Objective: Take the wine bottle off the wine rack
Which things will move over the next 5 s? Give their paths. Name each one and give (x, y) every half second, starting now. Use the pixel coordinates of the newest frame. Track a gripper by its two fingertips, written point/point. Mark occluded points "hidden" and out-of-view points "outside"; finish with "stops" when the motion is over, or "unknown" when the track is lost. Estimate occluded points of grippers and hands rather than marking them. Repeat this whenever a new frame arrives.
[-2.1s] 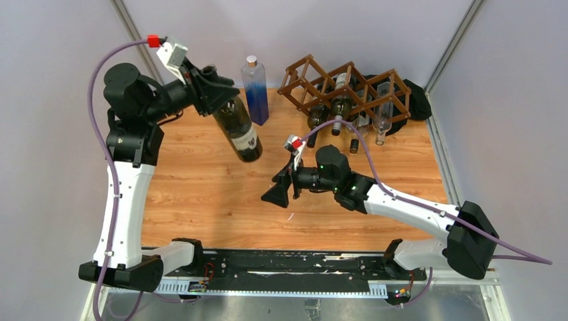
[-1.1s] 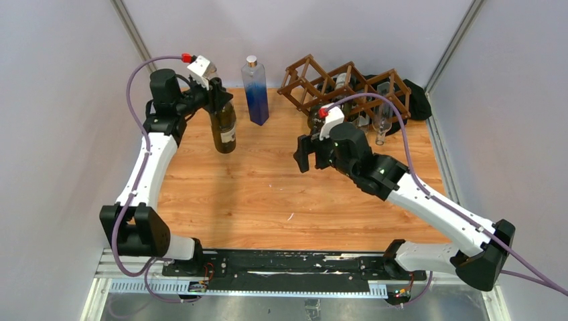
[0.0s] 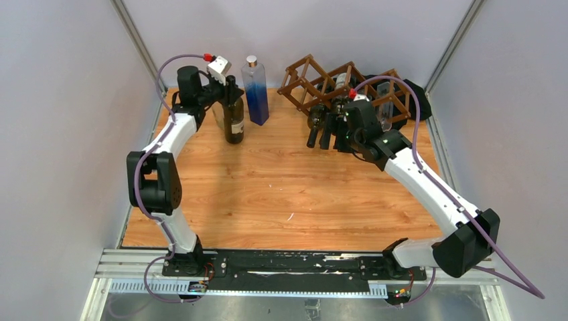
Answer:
olive wine bottle with silver neck: (341, 100) (341, 100) (341, 100) (341, 100) (341, 100) (341, 100) (342, 106) (342, 118) (343, 127) (340, 141) (307, 162)
robot's left gripper: (239, 87)/(244, 91) (241, 88)/(247, 92) (225, 84)/(244, 97) (198, 81)/(222, 96) (188, 103)/(213, 122) (186, 109)/(212, 127) (182, 118)/(208, 135) (184, 121)/(210, 139) (192, 125)/(216, 144) (199, 129)/(220, 150) (229, 137)/(239, 169)
robot's right gripper: (321, 141)/(346, 144) (321, 138)/(345, 143) (322, 138)/(346, 143) (326, 133)/(349, 140) (330, 115)/(348, 122) (335, 116)/(342, 119) (335, 123)/(342, 126) (337, 134)/(344, 137) (341, 143)/(348, 146) (344, 159)/(350, 162) (323, 185)/(330, 186)

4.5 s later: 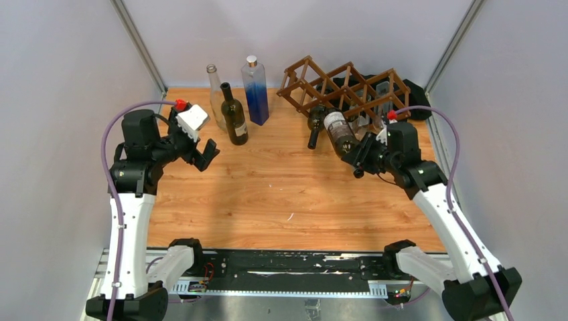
olive wine bottle with silver neck: (343, 139) (310, 160) (281, 175) (270, 181) (264, 180) (262, 171) (258, 144) (260, 143) (261, 141) (265, 140) (268, 144)
robot's left gripper: (198, 128)/(220, 149) (226, 136)/(237, 168) (256, 158)/(258, 190) (265, 165)/(268, 196) (265, 168)/(267, 193) (261, 160)/(270, 185) (258, 127)/(275, 144) (272, 137)/(283, 154) (273, 134)/(283, 151) (265, 122)/(275, 137) (262, 112)/(273, 128)
robot's right gripper: (343, 158)/(350, 161) (325, 184)/(332, 185) (295, 191)/(303, 190) (280, 193)/(287, 192) (273, 197)/(280, 195) (279, 180)/(298, 171) (285, 182)/(302, 170) (260, 177)/(270, 158) (250, 179)/(258, 160) (259, 182)/(269, 163) (263, 185)/(273, 166)

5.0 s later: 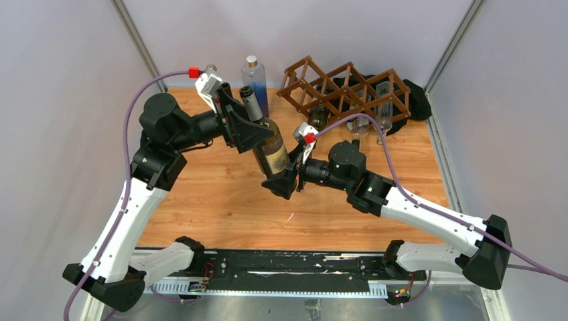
olive wine bottle with silver neck: (268, 144) (266, 155) (265, 155) (268, 142) (271, 120) (269, 120) (273, 117) (273, 113) stops
robot's left gripper: (263, 115)/(274, 130) (264, 113)/(270, 122) (267, 124)/(270, 129) (277, 112)/(280, 117) (273, 88)/(278, 92) (275, 91)/(280, 96) (282, 91)/(286, 96) (278, 88)/(283, 92) (269, 84)/(285, 98) (257, 63)/(276, 79) (221, 92)/(243, 110)
robot's right gripper: (262, 183)/(273, 164) (265, 193)/(275, 174) (264, 193)/(275, 175) (272, 188)/(287, 169) (291, 205)/(308, 188) (304, 179)/(327, 170) (325, 156)/(350, 157) (331, 152)/(355, 156) (335, 150)/(359, 155) (348, 120)/(372, 130) (359, 110)/(383, 121)

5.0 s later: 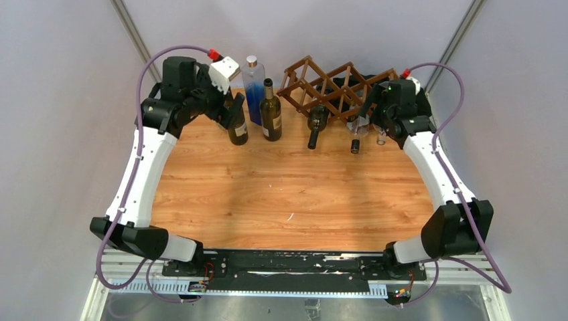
clear glass wine bottle: (383, 112) (383, 112) (383, 112) (382, 121) (377, 135) (365, 153) (340, 151) (291, 162) (272, 165) (255, 155) (246, 135)
robot's left gripper: (219, 95)/(242, 114) (215, 111)/(236, 129) (212, 118)/(234, 137) (214, 122)/(234, 144) (230, 127)/(243, 153) (253, 132)/(257, 163) (260, 133)/(261, 165) (269, 154)/(268, 187) (270, 152)/(270, 182) (267, 154)/(269, 173) (251, 116)/(263, 129)
robot's right gripper: (362, 109)/(386, 121) (370, 127)/(392, 137) (371, 129)/(380, 134) (370, 138)/(378, 142) (367, 157)/(374, 161) (365, 176)/(373, 180) (351, 171)/(358, 173) (296, 178)/(304, 177) (270, 181)/(277, 178) (268, 173)/(288, 165) (280, 167)/(300, 156)

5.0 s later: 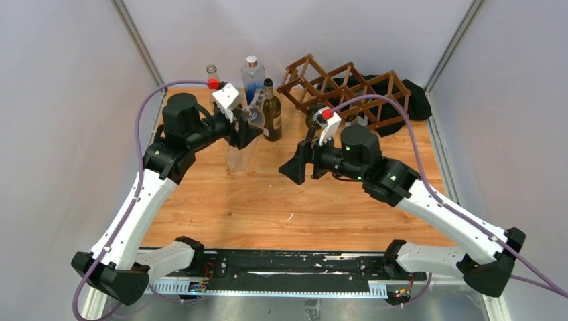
robot's left gripper: (251, 115)/(263, 129) (257, 110)/(267, 121) (252, 110)/(266, 128) (214, 94)/(238, 114) (192, 101)/(221, 119) (185, 105)/(216, 125) (180, 111)/(212, 132) (179, 113)/(211, 132) (186, 117)/(216, 135) (196, 137)/(222, 155) (203, 145)/(227, 163)
robot's right gripper: (280, 167)/(299, 156) (246, 164)/(260, 147) (242, 166)/(249, 151) (246, 162)/(257, 148) (239, 150)/(252, 139) (230, 156)/(244, 147) (232, 160)/(251, 149) (234, 164)/(254, 151) (260, 167)/(283, 155) (304, 130)/(327, 130) (302, 129)/(320, 130)

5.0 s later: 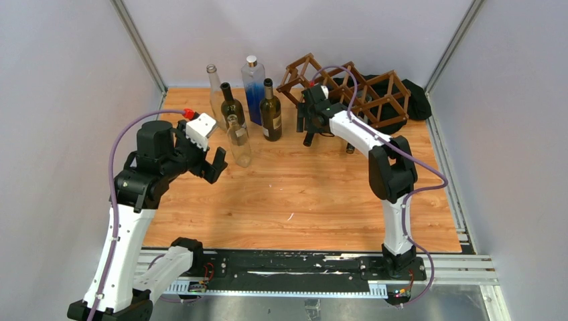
dark wine bottle with black neck: (316, 118) (315, 120) (319, 127) (319, 137) (307, 154) (291, 177) (282, 180) (273, 166) (270, 149) stops
robot's left gripper: (203, 145)/(227, 162) (203, 141)/(227, 159) (204, 141)/(228, 161) (211, 140)/(231, 163) (233, 144)/(244, 174) (270, 159)/(269, 191) (278, 164)/(275, 191) (273, 157)/(278, 185) (273, 132)/(286, 153) (277, 132)/(286, 154) (282, 145)/(284, 168)
robot's right gripper: (302, 129)/(320, 130) (311, 136)/(316, 137) (315, 145)/(322, 146) (322, 157)/(329, 159) (316, 178)/(324, 178) (302, 196)/(310, 194) (294, 197)/(301, 195) (294, 183)/(315, 171) (303, 177)/(322, 160) (289, 160)/(305, 138) (265, 151)/(278, 128)

